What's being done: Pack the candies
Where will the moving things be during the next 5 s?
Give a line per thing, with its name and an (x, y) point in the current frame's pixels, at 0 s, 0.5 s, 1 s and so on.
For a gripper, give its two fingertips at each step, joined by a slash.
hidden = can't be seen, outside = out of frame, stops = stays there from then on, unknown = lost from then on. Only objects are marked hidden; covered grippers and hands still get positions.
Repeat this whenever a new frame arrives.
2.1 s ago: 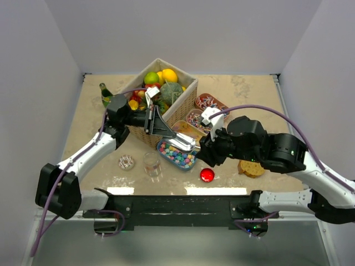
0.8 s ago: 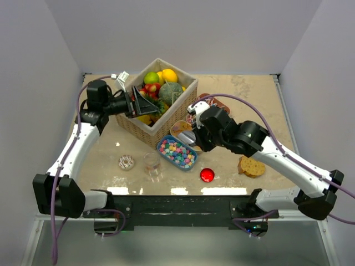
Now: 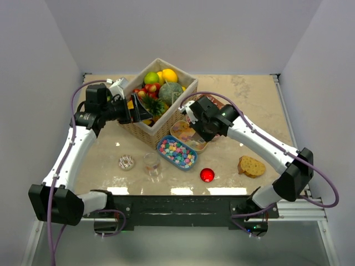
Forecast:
metal scoop: (199, 138) (201, 139) (198, 142) (195, 140) (191, 138) (187, 135) (186, 134) (187, 131) (189, 128) (191, 125) (182, 135)
robot's left gripper: (139, 118)/(152, 116) (138, 117)/(151, 115) (138, 117)/(152, 115) (138, 115)/(152, 113) (138, 113)/(152, 110) stops
robot's right gripper: (205, 137)/(206, 136) (210, 138)/(211, 137) (208, 143)/(209, 142) (205, 140)/(205, 138) (197, 140)/(198, 139) (195, 141)/(196, 140) (200, 145)/(201, 144) (199, 142)/(200, 141) (201, 138)/(202, 137) (205, 138)/(206, 137) (192, 143)/(193, 142)

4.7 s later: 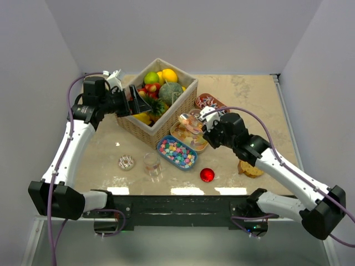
metal scoop: (192, 124) (176, 144) (166, 158) (164, 160) (161, 158) (162, 159) (165, 160) (165, 162) (171, 144) (179, 146) (186, 154)
robot's left gripper: (137, 111)/(151, 108) (135, 111)/(150, 108) (131, 114)/(147, 111) (129, 117)/(145, 114) (128, 120)/(144, 117) (127, 121)/(144, 119) (126, 121)/(143, 119) (126, 122)/(143, 120) (126, 122)/(143, 120) (128, 123)/(144, 122) (133, 130)/(148, 128)
robot's right gripper: (203, 136)/(205, 135) (183, 154)/(184, 153) (184, 164)/(184, 163) (181, 164)/(182, 162) (179, 162)/(180, 161) (179, 162)/(180, 161) (179, 164)/(180, 162) (180, 166)/(181, 164) (185, 151)/(186, 149) (200, 152)/(201, 150) (198, 158)/(200, 157)

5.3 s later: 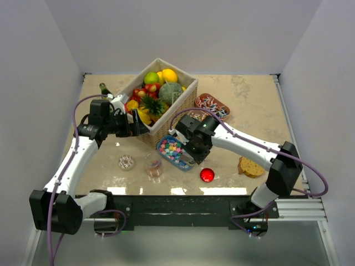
metal scoop: (187, 158) (188, 160) (185, 157) (180, 154) (175, 151) (172, 148) (174, 148) (175, 147) (172, 153) (169, 160) (166, 164)
robot's left gripper: (134, 132)/(149, 130) (135, 132)/(149, 131) (135, 132)/(149, 130) (133, 129)/(148, 128) (132, 126)/(147, 125) (131, 124)/(146, 123) stops
robot's right gripper: (199, 162)/(200, 161) (199, 164)/(200, 163) (193, 160)/(194, 159) (189, 159)/(190, 157) (188, 160)/(189, 159) (188, 160)/(189, 159) (190, 160)/(191, 159) (191, 159)/(192, 158) (185, 161)/(186, 160) (183, 172)/(184, 171) (182, 176)/(183, 175)

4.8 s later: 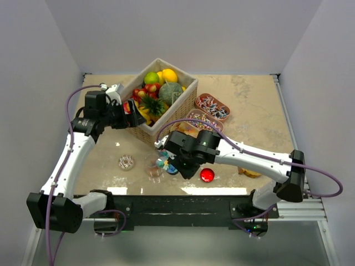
metal scoop: (167, 165) (164, 164) (160, 163) (157, 162) (159, 163) (161, 163) (162, 165) (162, 166) (164, 158) (178, 144) (183, 141)
teal star candy: (159, 162) (154, 163) (149, 163) (144, 163) (142, 176) (141, 179) stops
robot's left gripper: (130, 122)/(146, 120) (129, 130)/(145, 128) (129, 137)/(145, 135) (131, 143)/(146, 141) (131, 143)/(146, 141) (131, 143)/(146, 141) (132, 143)/(147, 141) (131, 143)/(146, 141) (131, 143)/(146, 141) (134, 133)/(148, 132) (151, 128)/(164, 130)
robot's right gripper: (185, 176)/(186, 175) (180, 176)/(181, 174) (174, 173)/(175, 172) (173, 173)/(175, 172) (176, 177)/(178, 175) (177, 173)/(178, 172) (178, 176)/(179, 175) (179, 177)/(180, 176) (177, 171)/(178, 170) (199, 155)/(201, 154) (200, 154)/(201, 153)

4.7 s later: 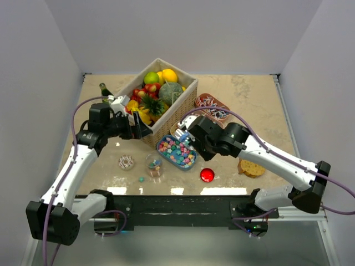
metal scoop: (185, 139) (183, 141) (181, 144) (179, 146) (177, 149) (176, 153) (175, 154) (175, 153) (174, 152) (172, 154) (166, 157)
robot's left gripper: (138, 131)/(152, 131) (154, 127)/(167, 129) (165, 131)/(172, 134) (172, 138)/(172, 139) (171, 142)/(171, 142) (169, 148)/(169, 148) (169, 147)/(169, 147) (168, 145)/(168, 145) (167, 145)/(167, 145) (166, 146)/(166, 146) (157, 138)/(164, 142)
robot's right gripper: (202, 153)/(203, 152) (198, 153)/(199, 152) (196, 156)/(197, 154) (195, 156)/(195, 155) (194, 158)/(195, 156) (192, 161)/(193, 160) (191, 164)/(192, 162) (187, 161)/(188, 158) (189, 159)/(191, 156) (187, 162)/(188, 160) (181, 168)/(182, 166)

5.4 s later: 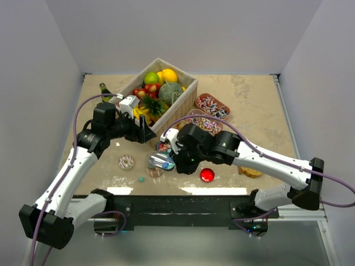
metal scoop: (161, 161) (160, 162) (160, 162) (161, 161) (167, 158) (187, 154) (187, 156) (183, 154) (179, 151) (176, 149) (174, 147)
robot's left gripper: (143, 131)/(156, 135) (138, 132)/(152, 134) (138, 137)/(151, 141) (142, 138)/(154, 144) (141, 138)/(153, 142) (142, 136)/(155, 139) (144, 134)/(157, 136) (140, 130)/(154, 131) (134, 125)/(149, 126) (134, 122)/(149, 122) (134, 120)/(149, 120)
robot's right gripper: (178, 171)/(179, 169) (178, 172)/(179, 171) (177, 170)/(178, 169) (176, 171)/(177, 170) (179, 163)/(180, 162) (198, 160)/(199, 159) (197, 163)/(199, 161) (195, 161)/(196, 160) (191, 156)/(192, 155) stops

